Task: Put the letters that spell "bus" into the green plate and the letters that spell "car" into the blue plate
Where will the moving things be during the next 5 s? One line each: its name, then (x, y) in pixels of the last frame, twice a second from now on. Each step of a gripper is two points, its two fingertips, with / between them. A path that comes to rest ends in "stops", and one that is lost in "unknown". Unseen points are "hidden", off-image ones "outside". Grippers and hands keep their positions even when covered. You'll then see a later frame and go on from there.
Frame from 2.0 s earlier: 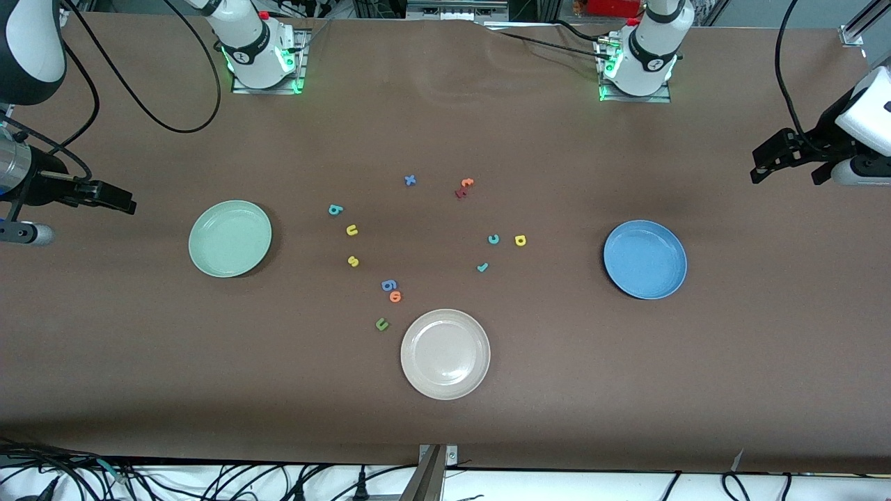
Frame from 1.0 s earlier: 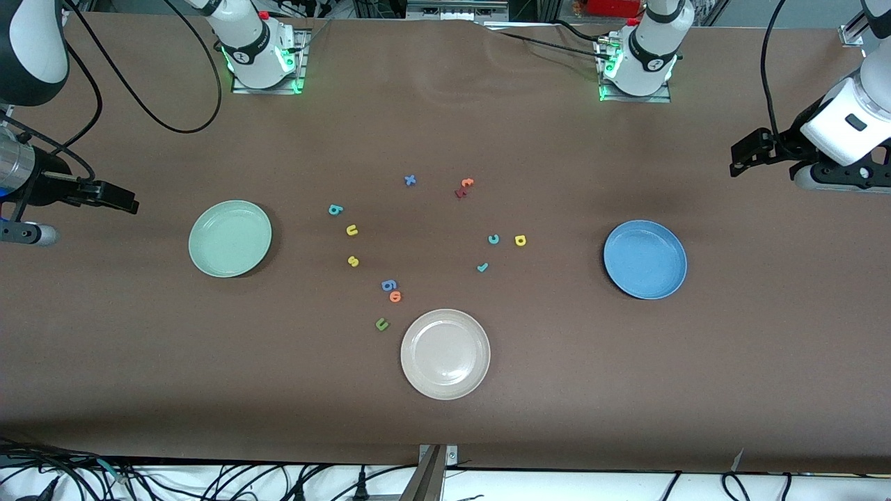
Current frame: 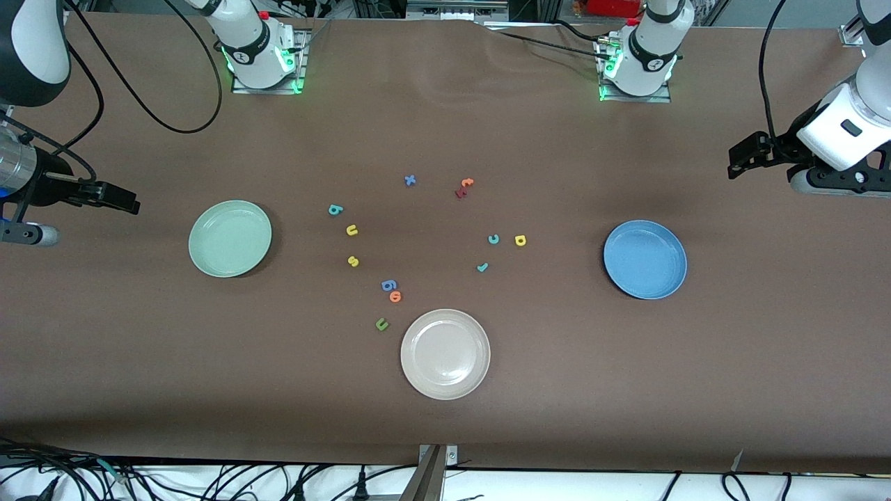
robot's left gripper: (730, 173)/(785, 177) (729, 174)/(783, 177) (728, 175)/(782, 178) (728, 175)/(782, 178) (728, 175)/(782, 178) (728, 175)/(782, 178) (728, 175)/(782, 178) (728, 175)/(782, 178) (728, 175)/(782, 178) (727, 182)/(780, 184) (695, 197)/(745, 201)
robot's right gripper: (86, 202)/(136, 209) (86, 202)/(136, 209) (86, 202)/(136, 209) (86, 202)/(136, 209) (86, 202)/(136, 209) (86, 202)/(136, 209) (85, 202)/(136, 209) (103, 200)/(154, 205) (170, 202)/(219, 210) (248, 212)/(289, 222) (286, 203)/(322, 213)

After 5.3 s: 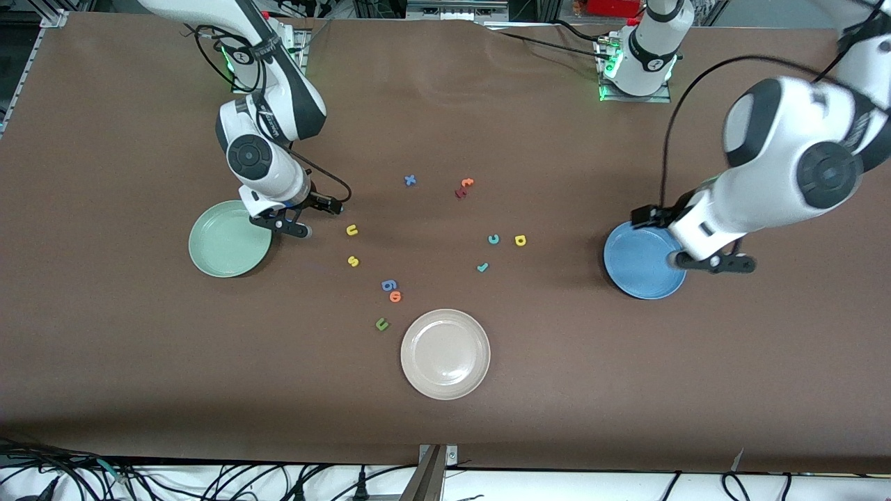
robot's left gripper: (636, 223)/(682, 227) (572, 250)/(613, 252) (525, 249)/(561, 248) (513, 244)/(547, 241) (512, 242)/(539, 239) (513, 241)/(530, 239) (515, 241)/(527, 240) (517, 241)/(527, 240) (557, 245)/(568, 245) (597, 252)/(609, 252) (628, 257)/(640, 257)
robot's right gripper: (298, 201)/(332, 211) (308, 207)/(340, 216) (319, 205)/(347, 214) (322, 206)/(344, 212) (326, 207)/(342, 211) (328, 207)/(340, 211) (315, 201)/(327, 205) (244, 210)/(258, 214) (208, 228)/(222, 230) (206, 231)/(222, 233) (198, 232)/(234, 238)

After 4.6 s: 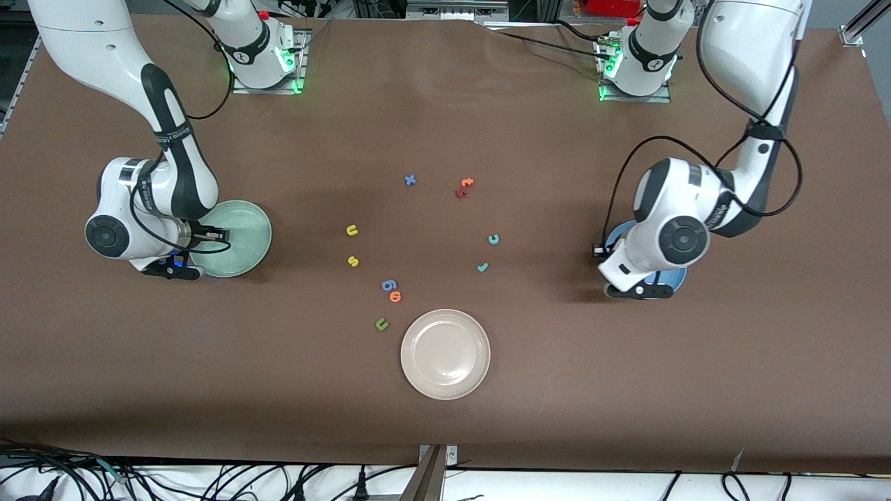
yellow letter u: (352, 230) (352, 230) (352, 230) (352, 230) (352, 230) (352, 230) (352, 230) (352, 230) (340, 232) (315, 232) (249, 217)
robot's left gripper: (607, 253)/(619, 253) (629, 255)/(641, 255) (626, 247)/(640, 247) (611, 245)/(648, 246) (540, 235)/(575, 232) (493, 248)/(529, 243) (482, 246)/(515, 242) (487, 238)/(509, 236) (488, 237)/(504, 235) stops
robot's right gripper: (204, 230)/(225, 233) (205, 231)/(241, 238) (266, 223)/(302, 234) (315, 222)/(351, 230) (328, 226)/(362, 226) (333, 233)/(364, 229) (337, 231)/(361, 228) (341, 231)/(358, 229) (344, 231)/(354, 230) (308, 230)/(319, 230) (238, 219)/(249, 220)

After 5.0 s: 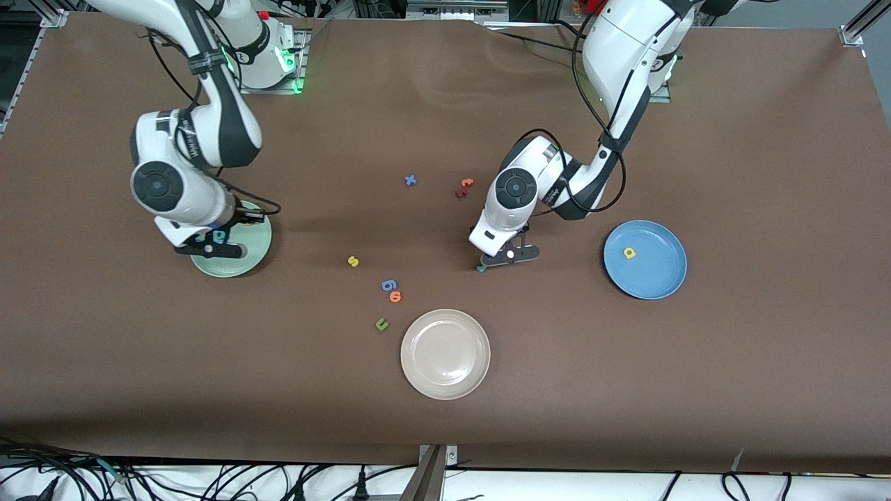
robot's left gripper: (490, 238)/(500, 236) (512, 241)/(523, 239) (567, 259)/(578, 259) (616, 257)/(627, 258) (635, 258)/(646, 260) (632, 249)/(643, 251) (622, 248)/(655, 253) (579, 254)/(617, 258) (507, 262)/(544, 265) (476, 263)/(512, 267) (469, 267)/(503, 271)
robot's right gripper: (240, 219)/(252, 220) (223, 220)/(233, 221) (220, 221)/(242, 222) (227, 224)/(265, 229) (284, 231)/(319, 247) (322, 248)/(348, 271) (338, 251)/(361, 274) (345, 254)/(362, 270) (352, 260)/(359, 267) (340, 250)/(348, 257) (263, 241)/(273, 246)

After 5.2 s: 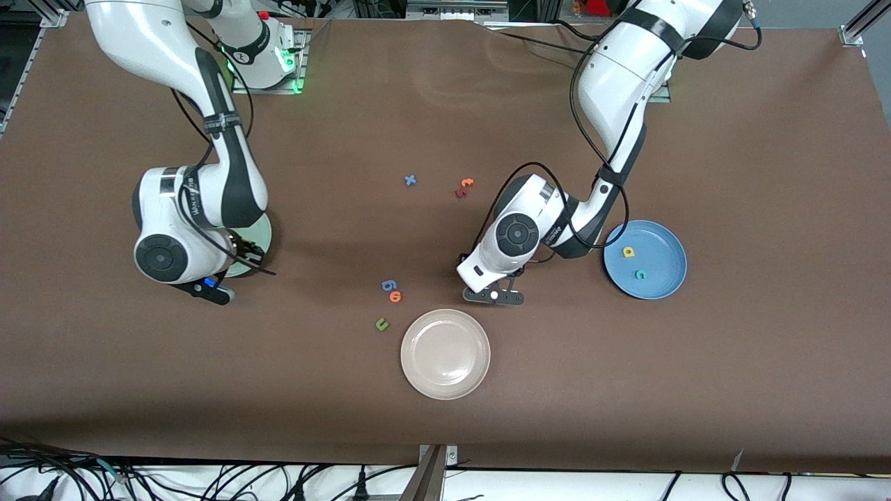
robot's left gripper: (468, 268)/(501, 271) (468, 264)/(489, 266) (472, 266)/(489, 267) (476, 267)/(487, 267) (478, 267)/(486, 267) (489, 272)/(496, 271) (537, 280)/(544, 280) (584, 283)/(592, 283) (636, 281)/(644, 282) (648, 272)/(656, 274) (645, 268)/(652, 270)
robot's right gripper: (241, 241)/(251, 246) (240, 237)/(250, 241) (235, 236)/(254, 242) (194, 225)/(231, 240) (132, 214)/(176, 230) (81, 206)/(129, 214) (99, 206)/(147, 216) (100, 206)/(148, 216) (92, 209)/(140, 217) (80, 201)/(129, 209) (90, 199)/(138, 207)

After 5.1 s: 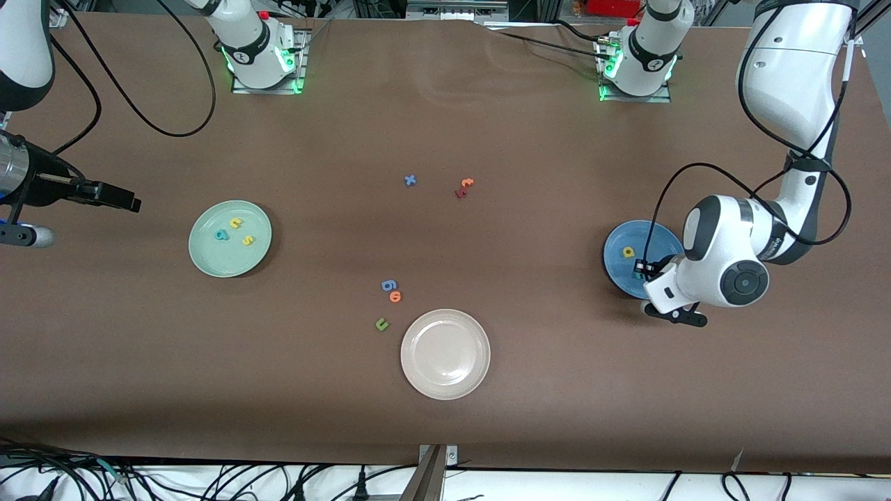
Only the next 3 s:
robot's left gripper: (644, 267)/(652, 269) (637, 262)/(664, 269) (666, 264)/(706, 271) (709, 236)/(757, 243) (714, 232)/(763, 235) (726, 217)/(780, 217) (736, 200)/(788, 190)
robot's right gripper: (90, 199)/(138, 207) (87, 199)/(135, 206) (70, 190)/(120, 198) (80, 198)/(130, 207) (91, 205)/(141, 211) stops

